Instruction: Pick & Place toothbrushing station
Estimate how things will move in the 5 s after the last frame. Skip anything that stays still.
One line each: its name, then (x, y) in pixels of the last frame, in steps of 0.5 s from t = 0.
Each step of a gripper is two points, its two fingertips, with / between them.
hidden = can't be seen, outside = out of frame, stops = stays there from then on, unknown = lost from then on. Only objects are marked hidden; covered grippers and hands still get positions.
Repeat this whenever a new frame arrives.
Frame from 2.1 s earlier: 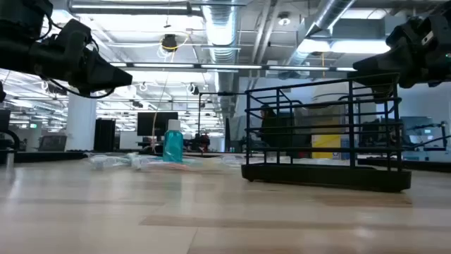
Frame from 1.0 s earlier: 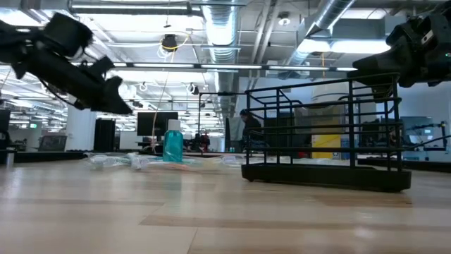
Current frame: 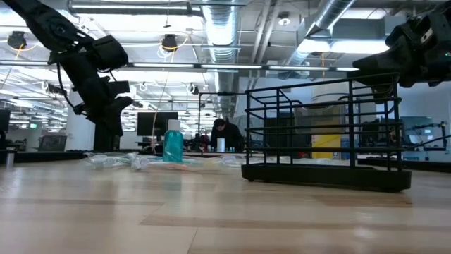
blue toothbrush in plastic wrapper: (128, 158) (128, 158) (128, 158) (128, 158) (128, 158) (127, 157) (129, 154) (131, 151) (152, 124) (179, 92) (202, 60)
robot's left gripper: (115, 136)/(119, 136) (106, 140)/(110, 141) (98, 146)/(104, 150) (93, 149)/(98, 154) (91, 153)/(95, 157) (88, 156)/(92, 159) (90, 158)/(91, 158) (99, 148)/(99, 148) (131, 103)/(131, 103) (154, 69)/(154, 69) (173, 47)/(173, 47)
robot's right gripper: (350, 69)/(345, 77) (350, 70)/(345, 78) (350, 70)/(345, 78) (350, 70)/(345, 78) (350, 71)/(345, 79) (350, 71)/(345, 79) (350, 71)/(345, 79) (350, 63)/(345, 72) (346, 56)/(341, 65) (334, 49)/(330, 57) (304, 31)/(301, 39)

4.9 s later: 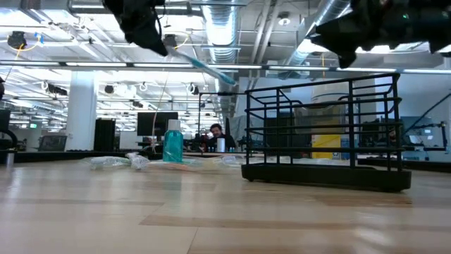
blue toothbrush in plastic wrapper: (200, 66) (211, 38) (224, 33) (228, 37) (224, 38) (219, 38) (218, 37) (222, 38) (221, 40) (227, 43) (253, 39)
robot's left gripper: (168, 54)/(168, 54) (190, 20)/(190, 20) (213, 0)/(213, 0) outside outside outside outside outside outside outside (212, 1)/(212, 2)
robot's right gripper: (313, 33)/(309, 41) (281, 16)/(277, 25) (262, 6)/(257, 17) (248, 2)/(242, 13) (226, 1)/(221, 13) outside/(219, 7) (218, 3)/(214, 14) outside/(210, 7) (211, 4)/(211, 5) (212, 10)/(211, 11) outside

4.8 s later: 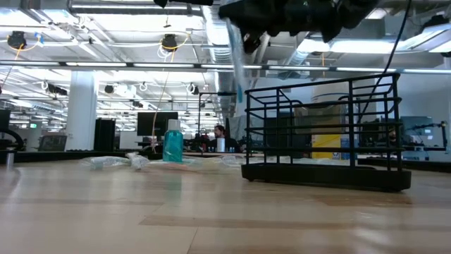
blue toothbrush in plastic wrapper: (235, 45) (280, 30) (323, 16) (354, 13) (362, 24) (364, 42) (363, 60) (361, 74) (360, 84) (363, 85) (374, 89)
robot's right gripper: (224, 9)/(223, 9) outside outside outside outside (343, 8)/(342, 8) (341, 31)/(341, 32) (338, 44)/(338, 44) (342, 47)/(337, 52) (348, 42)/(338, 50) (362, 12)/(348, 26)

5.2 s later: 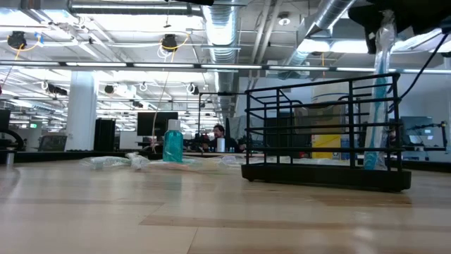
pink toothbrush in plastic wrapper: (179, 166) (179, 166) (179, 166) (179, 166) (179, 166) (179, 166) (179, 166) (179, 166) (179, 166) (179, 166) (187, 143)
robot's left gripper: (212, 1)/(212, 2) (216, 7)/(217, 8) (207, 39)/(207, 39) (207, 100)/(206, 100) (204, 139)/(199, 141) (205, 151)/(200, 155) (204, 155)/(198, 159) (204, 156)/(198, 160) (192, 168)/(187, 172) (192, 169)/(192, 169) (201, 139)/(201, 139)
robot's right gripper: (362, 2)/(348, 16) outside/(329, 1) outside outside/(321, 1) outside/(322, 3) outside/(322, 6) outside/(322, 7) outside/(322, 7) outside/(322, 6) (325, 4)/(320, 12) (323, 2)/(318, 11)

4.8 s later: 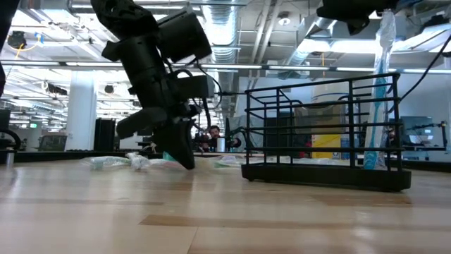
pink toothbrush in plastic wrapper: (178, 164) (201, 111) (223, 51) (246, 31) (269, 14) (284, 14) (290, 11) (294, 13) (297, 14) (299, 13) (305, 12)
robot's left gripper: (193, 165)/(193, 165) (214, 79)/(214, 79) (228, 13)/(228, 13) outside outside outside outside outside outside stops
robot's right gripper: (323, 5)/(318, 13) (323, 1)/(318, 9) outside/(316, 2) outside outside outside outside outside outside outside outside

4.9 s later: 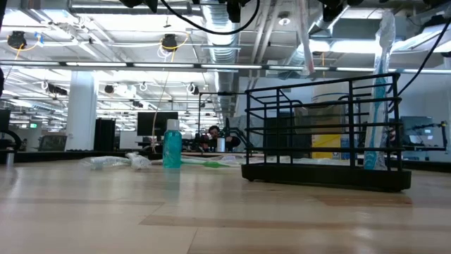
pink toothbrush in plastic wrapper: (302, 13) (321, 11) (340, 9) (353, 8) (359, 7) (364, 6) (364, 24) (369, 31) (375, 40) (376, 64) (374, 73)
robot's right gripper: outside outside (329, 12)/(329, 12) outside outside outside outside outside outside (360, 14)/(359, 15) (355, 28)/(353, 29)

